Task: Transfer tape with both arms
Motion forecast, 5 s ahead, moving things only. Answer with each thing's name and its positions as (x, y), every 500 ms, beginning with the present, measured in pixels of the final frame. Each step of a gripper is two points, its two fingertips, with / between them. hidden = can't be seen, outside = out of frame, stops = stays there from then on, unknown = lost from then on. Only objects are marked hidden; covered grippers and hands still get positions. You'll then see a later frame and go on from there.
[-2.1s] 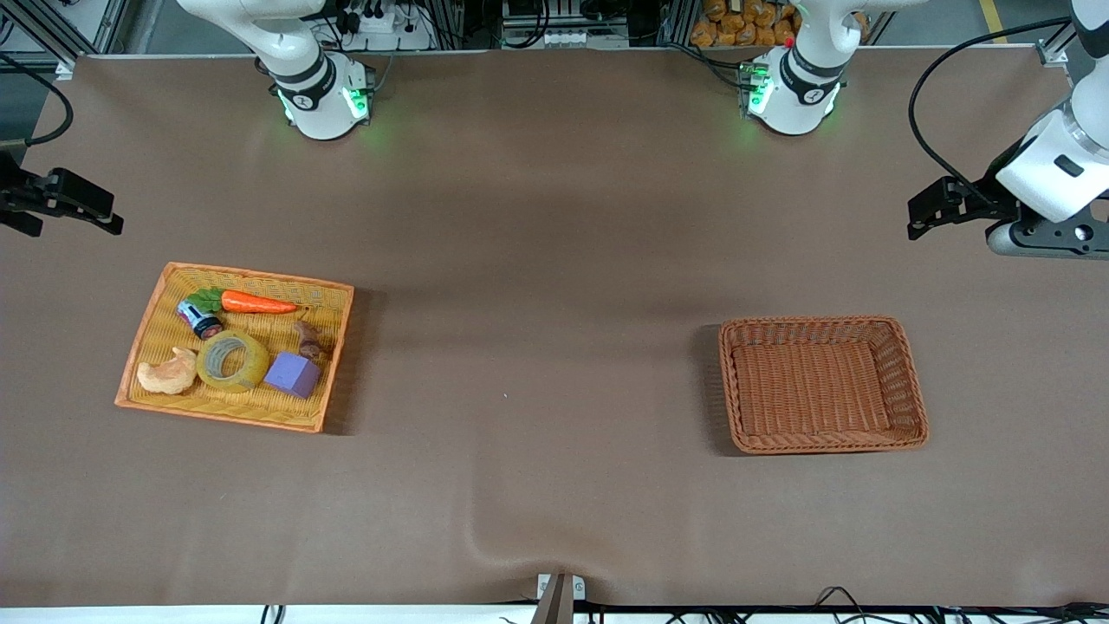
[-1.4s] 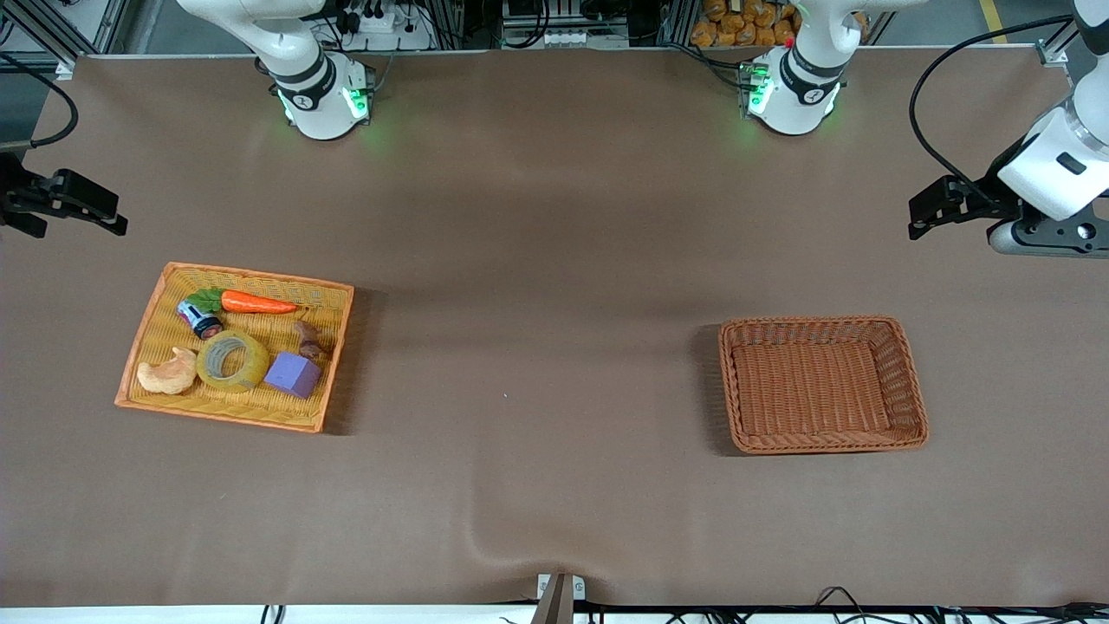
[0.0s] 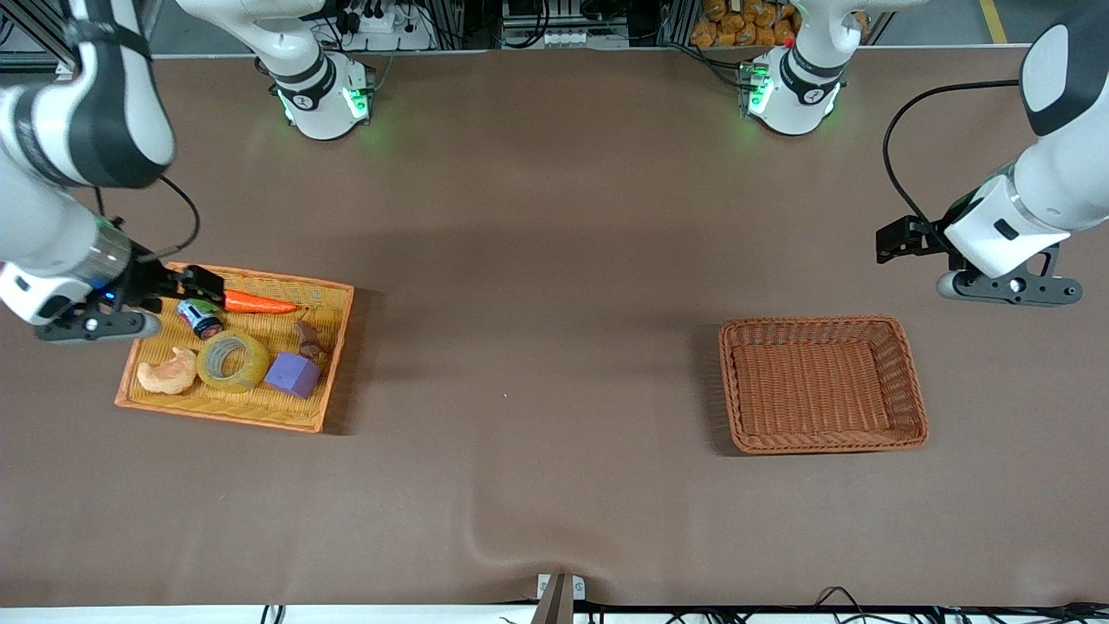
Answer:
yellow tape roll: (232, 361) (232, 361) (232, 361) (226, 358) (220, 350) (293, 333) (449, 330) (487, 336) (525, 341) (539, 343) (539, 343)
robot's left gripper: (881, 259)/(947, 264) (879, 261)/(944, 266) (879, 261)/(944, 266) (884, 262)/(951, 267) (878, 266)/(944, 272) (839, 306)/(898, 310) (792, 342)/(846, 341) (765, 356)/(817, 351) (734, 369)/(783, 359) (726, 378)/(773, 360) (638, 350)/(682, 331)
robot's right gripper: (159, 306)/(218, 301) (197, 342)/(248, 337) (215, 360)/(262, 356) (228, 364)/(254, 361) (227, 346)/(238, 344) (294, 319)/(307, 319) (479, 320)/(491, 322) (549, 336)/(559, 338) (549, 345)/(568, 349) (469, 329)/(521, 339) (339, 331)/(397, 338)

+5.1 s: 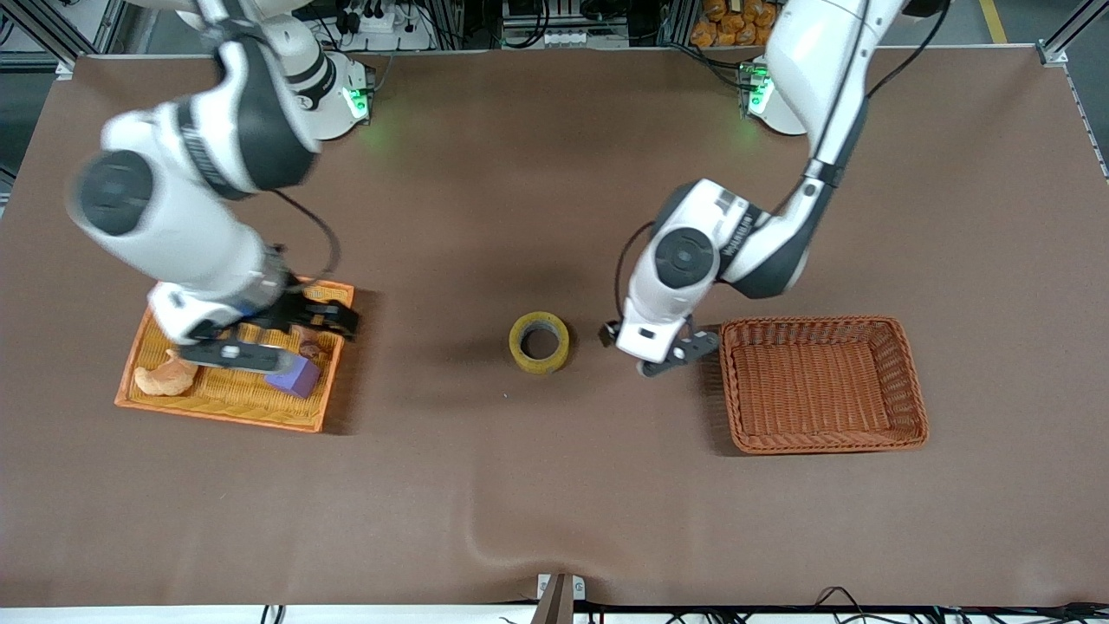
yellow tape roll: (539, 343) (539, 343) (539, 343) (539, 343) (539, 343) (551, 349) (634, 383) (723, 391) (799, 383) (812, 368) (812, 363)
robot's left gripper: (614, 339)/(658, 319) (573, 328)/(613, 301) (545, 337)/(579, 308) (540, 337)/(575, 311) (551, 339)/(573, 325) (562, 336)/(571, 330) (643, 363)/(652, 355) (764, 390)/(771, 380) (828, 370)/(836, 361) (828, 351)/(837, 343) (826, 359)/(850, 339)
robot's right gripper: (290, 328)/(348, 335) (160, 268)/(221, 280) (143, 252)/(209, 261) (113, 252)/(181, 259) (106, 245)/(176, 251) (101, 249)/(171, 254) stops

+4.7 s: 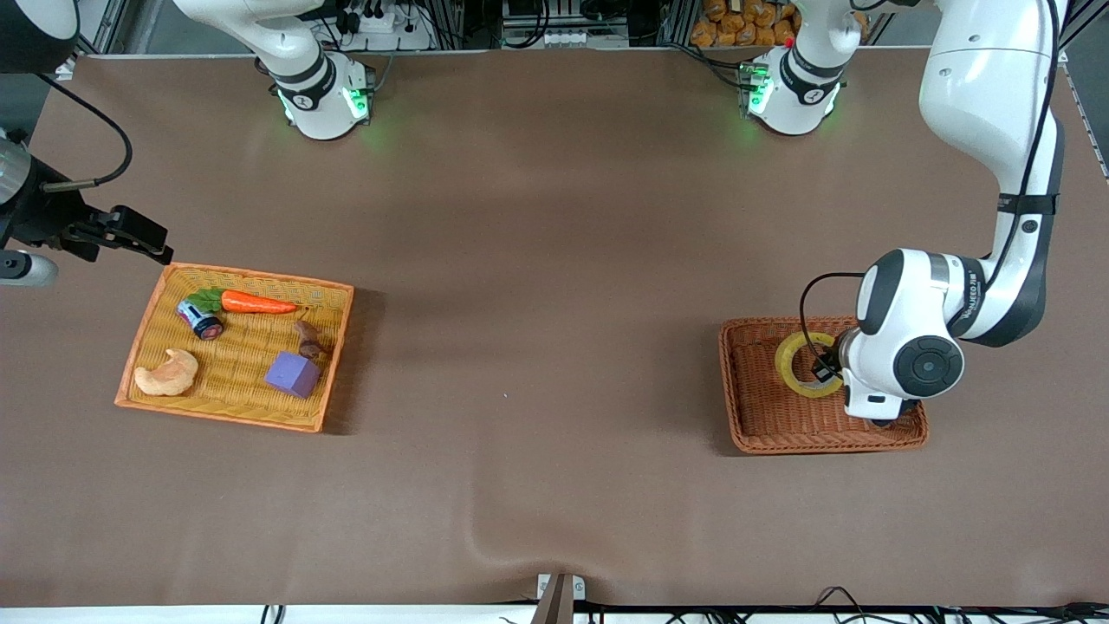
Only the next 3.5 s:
robot's left gripper: (828, 351)/(838, 343) (828, 369)/(862, 339) (871, 379)/(909, 340) (893, 351)/(944, 323) (869, 288)/(928, 282) (878, 258)/(943, 257) (916, 214)/(989, 215) (922, 209)/(997, 213)

